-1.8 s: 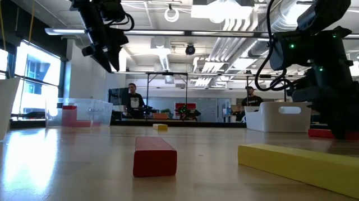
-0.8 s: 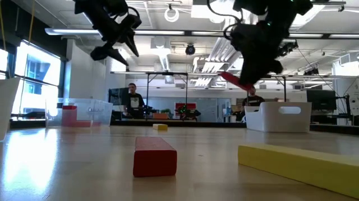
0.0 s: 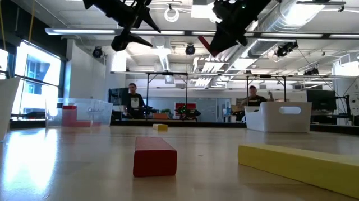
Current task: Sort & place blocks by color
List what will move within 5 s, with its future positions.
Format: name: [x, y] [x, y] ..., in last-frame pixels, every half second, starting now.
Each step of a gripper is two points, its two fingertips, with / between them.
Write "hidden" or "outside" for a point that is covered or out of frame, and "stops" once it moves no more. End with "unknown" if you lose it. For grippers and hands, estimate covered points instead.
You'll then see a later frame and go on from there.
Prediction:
red block: [208, 46] [190, 62] [177, 60] [177, 60] [164, 63] [142, 68] [121, 76] [105, 91] [89, 107] [80, 118] [80, 121]
robot's left gripper: [153, 46]/[160, 34] [164, 56]/[172, 44] [169, 68]/[177, 56] [174, 64]/[179, 57] [177, 61]/[179, 58] [163, 69]/[164, 67] [114, 71]/[116, 71] [88, 87]/[90, 87] [84, 92]/[88, 93] [85, 89]/[91, 91] [109, 70]/[116, 69]
robot's right gripper: [210, 52]/[212, 54] [195, 68]/[197, 68] [182, 68]/[184, 68] [181, 67]/[183, 68] [182, 67]/[183, 68] [178, 66]/[186, 69] [175, 63]/[183, 67] [175, 63]/[184, 67] [175, 63]/[184, 67] [175, 63]/[184, 67] [167, 55]/[177, 61]

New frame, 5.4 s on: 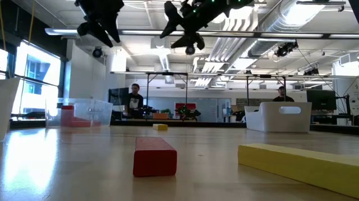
yellow block: [160, 127] [160, 127] [160, 127] [160, 127] [160, 127] [160, 127] [158, 117] [154, 97] [151, 71] [147, 59] [142, 48]
robot's left gripper: [113, 47]/[119, 43] [111, 41]/[117, 37] [111, 41]/[116, 38] [111, 41]/[116, 38] [111, 41]/[116, 38] [111, 41]/[116, 38] [110, 41]/[116, 38] [110, 43]/[117, 39] [122, 50]/[128, 44] [133, 49]/[138, 41] [133, 49]/[139, 40]
robot's right gripper: [160, 39]/[170, 48] [160, 23]/[170, 32] [151, 63]/[163, 68] [150, 97]/[163, 101] [151, 116]/[166, 118] [156, 129]/[166, 130] [161, 128]/[166, 128] [154, 97]/[158, 97] [155, 74]/[157, 74] [152, 62]/[154, 63] [145, 50]/[147, 51]

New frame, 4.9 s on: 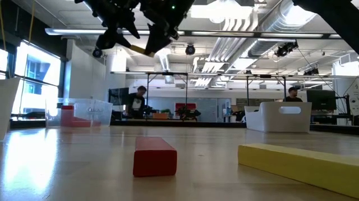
yellow block: [142, 51] [140, 39] [140, 37] [134, 42] [104, 43] [71, 35] hidden hidden hidden hidden hidden
robot's left gripper: [133, 49]/[139, 40] [135, 46]/[140, 37] [139, 42]/[141, 38] [140, 40]/[141, 38] [109, 49]/[110, 47] [43, 27]/[43, 24] outside outside outside outside [36, 45]/[24, 34]
robot's right gripper: [146, 54]/[149, 55] [144, 42]/[147, 43] [142, 39]/[145, 40] [141, 40]/[146, 41] [147, 45]/[152, 47] [148, 47]/[152, 49] [151, 50]/[155, 52] [152, 51]/[156, 53] [159, 56]/[163, 58] [158, 50]/[166, 58] [160, 36]/[176, 47]

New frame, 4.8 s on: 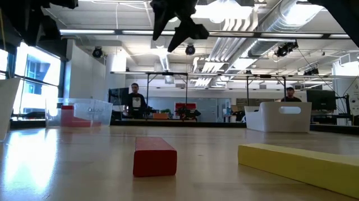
yellow block: [310, 168] [310, 168] [310, 168] [310, 168] [310, 168] [313, 166] [315, 157] [259, 131] [161, 62] [143, 49] [140, 48]
robot's left gripper: [31, 44]/[21, 32] [40, 46]/[27, 36] [41, 46]/[27, 35] [41, 46]/[28, 35] [43, 46]/[29, 36] [45, 47]/[31, 37] [45, 47]/[31, 37] [60, 48]/[50, 40] [83, 44]/[81, 34] [113, 31]/[117, 20] [121, 35]/[126, 24]
robot's right gripper: [156, 41]/[168, 51] [181, 23]/[198, 35] [237, 15]/[257, 33] [271, 71]/[305, 87] [276, 117]/[324, 132] [314, 187]/outside [323, 182]/[340, 179] [236, 130]/[248, 131] [140, 53]/[149, 58] [140, 47]/[145, 49] [131, 46]/[135, 48]

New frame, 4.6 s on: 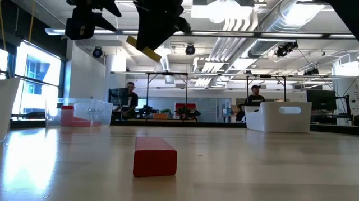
yellow block: [144, 49] [139, 47] [135, 46] [132, 44] [132, 45] [133, 46] [123, 45] [74, 43] [45, 42] hidden hidden
robot's left gripper: [116, 30]/[120, 18] [122, 38]/[128, 27] [124, 45]/[130, 36] [126, 44]/[129, 38] [126, 43]/[129, 39] [127, 42]/[128, 40] [126, 41]/[127, 40] [101, 47]/[102, 45] outside outside outside
robot's right gripper: [141, 49]/[145, 51] [131, 46]/[135, 48] [134, 48]/[137, 49] [129, 44]/[133, 46] [130, 45]/[134, 46] [130, 45]/[135, 47] [125, 43]/[135, 47] [123, 40]/[136, 47] [125, 43]/[137, 51] [130, 47]/[144, 58] [128, 31]/[148, 49]

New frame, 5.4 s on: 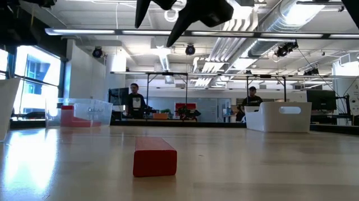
red block: [155, 157] [155, 157] [155, 157] [155, 157] [155, 157] [155, 157] [162, 156] [173, 155] [181, 150] [147, 81] [161, 38]
robot's left gripper: outside [15, 51]/outside [37, 58]/[26, 44] [46, 61]/[35, 49] [47, 61]/[36, 50] [55, 64]/[45, 55] [59, 65]/[50, 57] [59, 65]/[50, 57] [59, 65]/[50, 57] [83, 55]/[77, 45] [123, 37]/[122, 25]
robot's right gripper: [140, 27]/[167, 44] [154, 50]/[189, 64] [124, 48]/[157, 67] [121, 89]/[157, 104] [110, 76]/[153, 95] [122, 95]/[163, 110] [131, 130]/[171, 140] [155, 157]/[183, 160] [159, 146]/[171, 148] [136, 78]/[144, 81] [154, 33]/[160, 36]

